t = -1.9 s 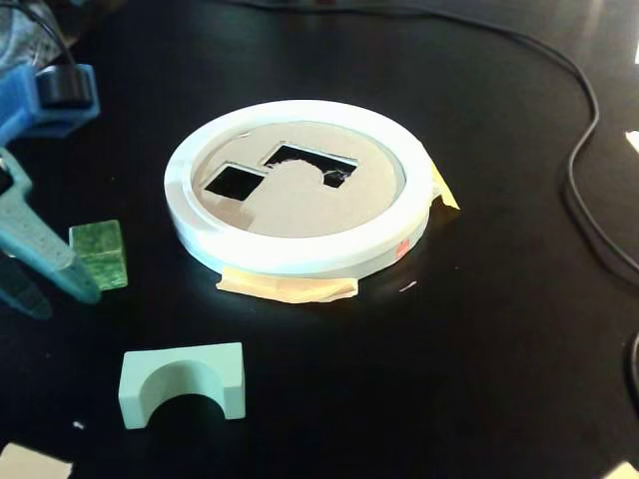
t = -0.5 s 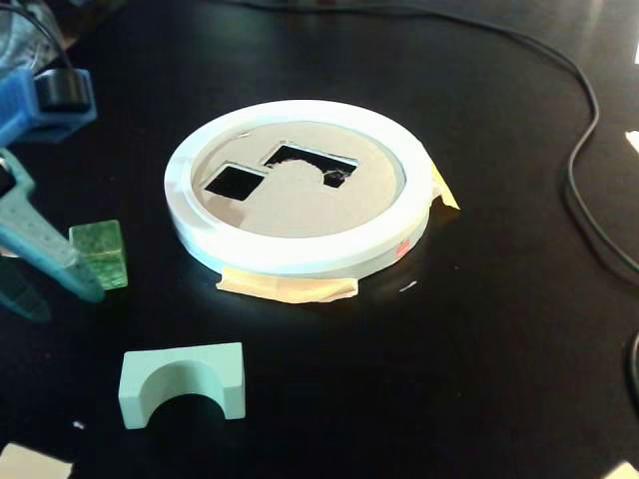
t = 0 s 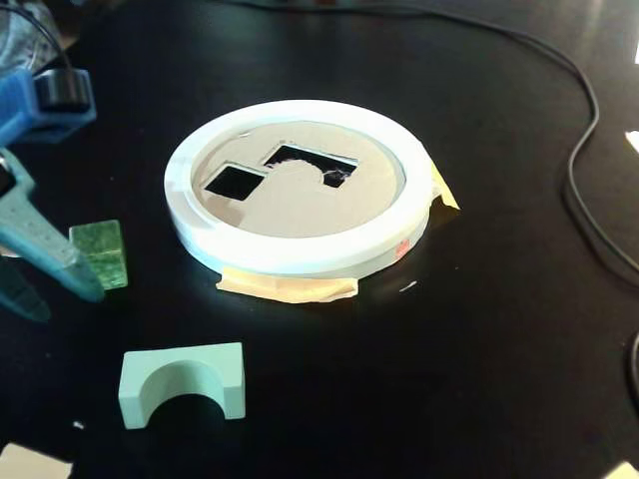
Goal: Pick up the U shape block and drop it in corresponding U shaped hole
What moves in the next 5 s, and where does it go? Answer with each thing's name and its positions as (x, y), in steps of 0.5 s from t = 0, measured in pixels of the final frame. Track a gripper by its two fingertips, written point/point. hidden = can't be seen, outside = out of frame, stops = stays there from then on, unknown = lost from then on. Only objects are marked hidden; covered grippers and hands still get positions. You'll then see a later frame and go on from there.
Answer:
mint green U-shaped block: (183, 382) (183, 382) (183, 382) (183, 382) (183, 382) (183, 382) (173, 366) (165, 352) (158, 329) (182, 156) (231, 143)
gripper: (65, 330)/(108, 314) (87, 294)/(131, 269) (108, 250)/(135, 226) (118, 205)/(139, 206) (166, 285)/(173, 333) (169, 338)/(172, 394) (168, 340)/(168, 350) (168, 338)/(168, 339) (166, 317)/(166, 318) (193, 137)/(193, 138) (281, 86)/(281, 87)

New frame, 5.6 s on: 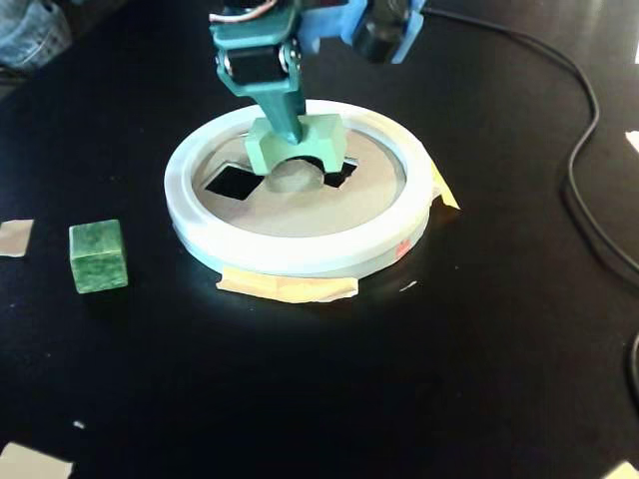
mint green U-shaped block: (296, 142) (296, 145) (295, 152) (307, 154) stops
gripper: (301, 137)/(300, 137) (300, 138)/(300, 139) (298, 145)/(298, 146) (324, 134)/(325, 145) (310, 136)/(310, 156) (290, 64)/(297, 82) (255, 62)/(282, 65) (255, 53)/(303, 51) (269, 35)/(323, 28) (287, 68)/(334, 52) (281, 96)/(321, 78)

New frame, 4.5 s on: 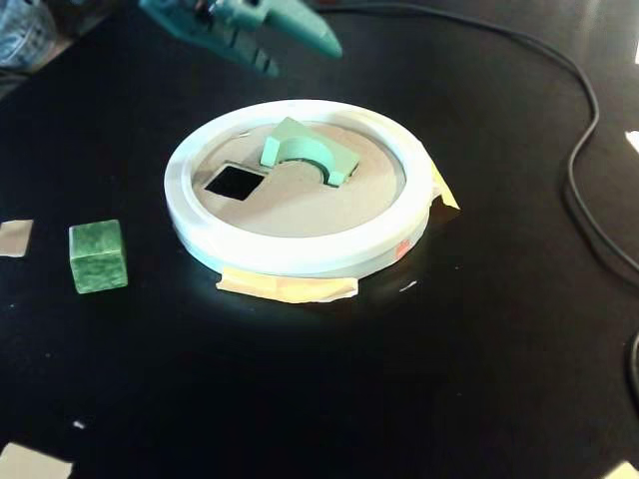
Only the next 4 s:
gripper: (287, 68)/(334, 52) (281, 96)/(321, 78) (278, 115)/(319, 98) (295, 130)/(333, 113) (300, 167)/(339, 155) (302, 173)/(342, 162) (263, 147)/(305, 137) (153, 166)/(205, 153) (91, 267)/(132, 241)

